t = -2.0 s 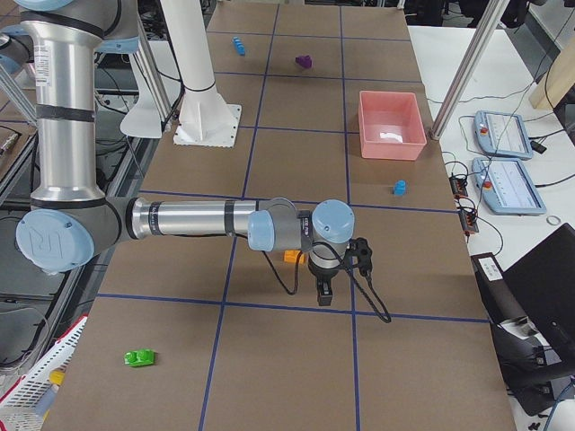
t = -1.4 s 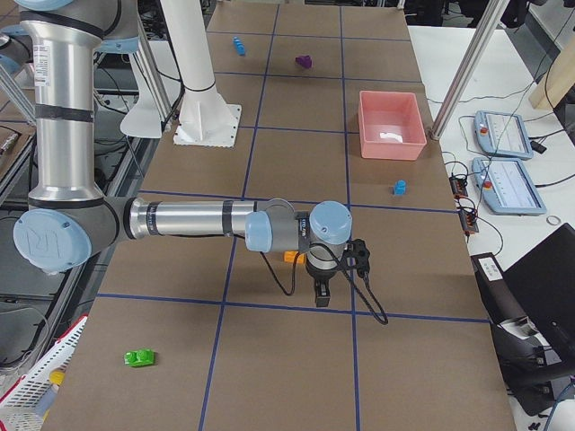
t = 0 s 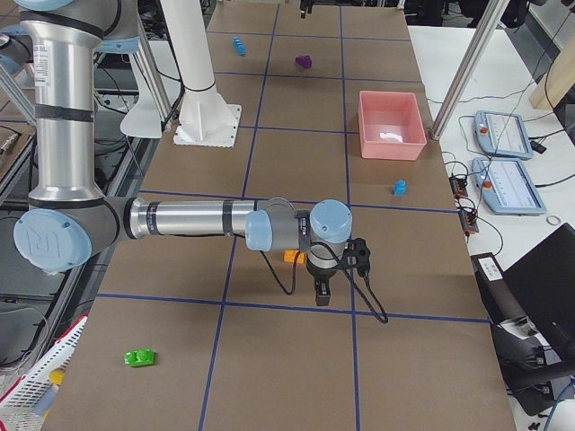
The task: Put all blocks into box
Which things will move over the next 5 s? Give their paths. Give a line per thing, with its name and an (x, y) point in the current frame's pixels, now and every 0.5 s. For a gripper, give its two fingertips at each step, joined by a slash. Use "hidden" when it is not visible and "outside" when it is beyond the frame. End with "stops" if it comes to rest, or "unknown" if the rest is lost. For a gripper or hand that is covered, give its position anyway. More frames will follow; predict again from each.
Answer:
long blue block: (239, 46) (239, 46) (239, 46) (239, 46) (239, 46) (239, 46) (239, 46) (239, 46) (239, 46) (250, 47) (264, 48)
robot's left gripper: (308, 16)/(302, 21) (295, 30)/(286, 34) (274, 38)/(262, 40) (263, 42)/(249, 44) (252, 45)/(238, 47) (249, 45)/(234, 47) (245, 46)/(231, 47) (244, 48)/(231, 49) (242, 51)/(232, 52) (245, 51)/(239, 52) (273, 55)/(268, 56)
robot's right gripper: (317, 268)/(320, 300) (317, 267)/(320, 298) (317, 265)/(320, 296) (316, 266)/(318, 297) (316, 265)/(319, 296) (307, 267)/(309, 299) (263, 283)/(261, 314) (231, 300)/(227, 332) (216, 309)/(212, 342) (199, 317)/(193, 350) (176, 332)/(170, 366)

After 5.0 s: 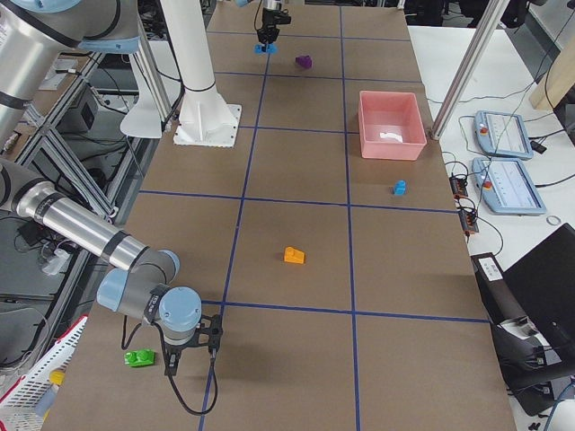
long blue block: (265, 48) (311, 58) (339, 66) (366, 73) (381, 85) (382, 103) (383, 115) stops
green block: (139, 358) (139, 358) hidden hidden hidden hidden hidden hidden (375, 136) stops
robot's left gripper: (276, 55)/(271, 56) (315, 62)/(311, 63) (356, 68)/(353, 71) (373, 73)/(371, 76) (390, 83)/(388, 86) (395, 85)/(393, 91) (402, 71)/(399, 80) (386, 63)/(380, 70) (359, 52)/(350, 59) (344, 46)/(334, 52) (332, 46)/(321, 52)
robot's right gripper: (174, 333)/(168, 367) (149, 338)/(145, 373) (141, 343)/(137, 377) (146, 339)/(140, 372) (144, 342)/(140, 364) (152, 344)/(149, 356) (246, 311)/(244, 323) (347, 229)/(346, 240) (372, 153)/(371, 161) (386, 123)/(383, 129) (388, 116)/(385, 122)

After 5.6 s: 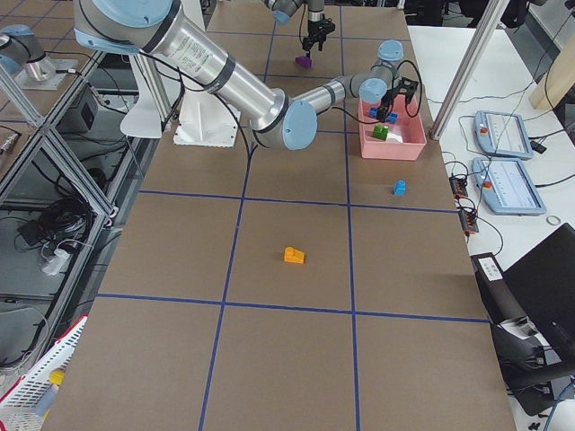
purple block: (304, 61) (304, 61) (306, 61) (327, 61) (348, 62) (367, 65) (383, 73) (395, 85) (399, 99) (397, 114) (395, 130)
orange block: (294, 256) (294, 256) (294, 256) (294, 256) (294, 256) (294, 256) (299, 245) (308, 224) (331, 199) (361, 169) (390, 140)
robot's left gripper: (316, 55)/(305, 61) (311, 60)/(300, 66) (308, 65)/(303, 67) (333, 62)/(330, 64) (363, 69)/(360, 72) (378, 68)/(377, 72) (389, 74)/(388, 78) (404, 84)/(403, 88) (403, 88)/(402, 97) (399, 71)/(397, 80) (384, 41)/(380, 47)
robot's right gripper: (390, 105)/(382, 122) (395, 108)/(386, 125) (382, 163)/(375, 184) (344, 213)/(338, 236) (313, 242)/(309, 265) (298, 249)/(295, 271) (295, 250)/(294, 262) (302, 232)/(300, 240) (352, 167)/(350, 174) (393, 127)/(390, 133) (400, 113)/(395, 124)

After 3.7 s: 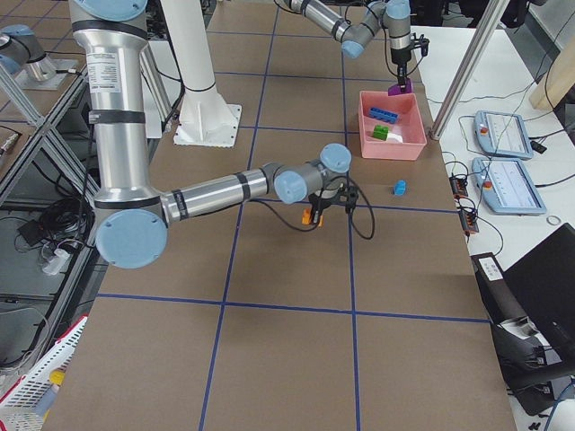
purple block: (400, 89) (398, 104) (396, 120) (394, 131) hidden hidden hidden hidden hidden hidden hidden
orange block: (312, 217) (341, 188) (371, 159) (393, 138) hidden hidden hidden hidden hidden hidden hidden
small blue block: (399, 188) (399, 188) (399, 188) (399, 188) (399, 188) (399, 188) (401, 187) (402, 187) (402, 180) (397, 162) (393, 143)
robot's left gripper: (404, 89)/(403, 94) (405, 83)/(403, 94) (394, 61)/(392, 69) (382, 28)/(377, 34) (378, 7)/(372, 16) (376, 7)/(371, 16) (375, 7)/(370, 15) (358, 8)/(352, 15) (335, 5)/(331, 12) outside/(321, 6) outside/(318, 5)
robot's right gripper: (315, 213)/(314, 221) (370, 146)/(368, 153) (398, 121)/(395, 128) (403, 111)/(397, 126) (415, 139)/(410, 156) (407, 167)/(405, 184) (398, 176)/(397, 193) (396, 184)/(396, 193) (406, 176)/(406, 183) (413, 130)/(412, 136) (399, 110)/(396, 120)

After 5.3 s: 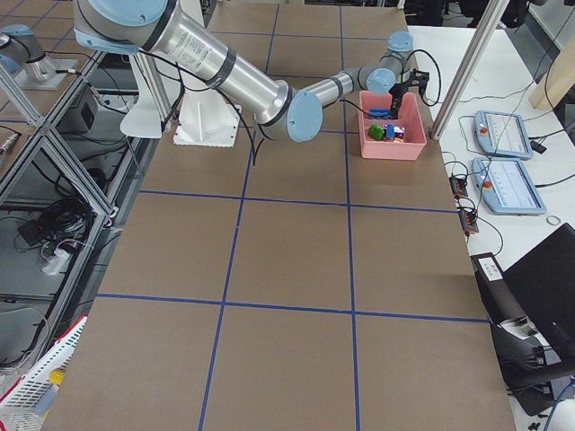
robot's left gripper: outside/(317, 5) outside/(316, 4) outside outside outside stops
robot's right gripper: (398, 106)/(393, 123) (375, 156)/(373, 177) (327, 232)/(326, 261) (296, 276)/(296, 308) (294, 277)/(294, 310) (295, 277)/(295, 309) (293, 283)/(294, 316) stops

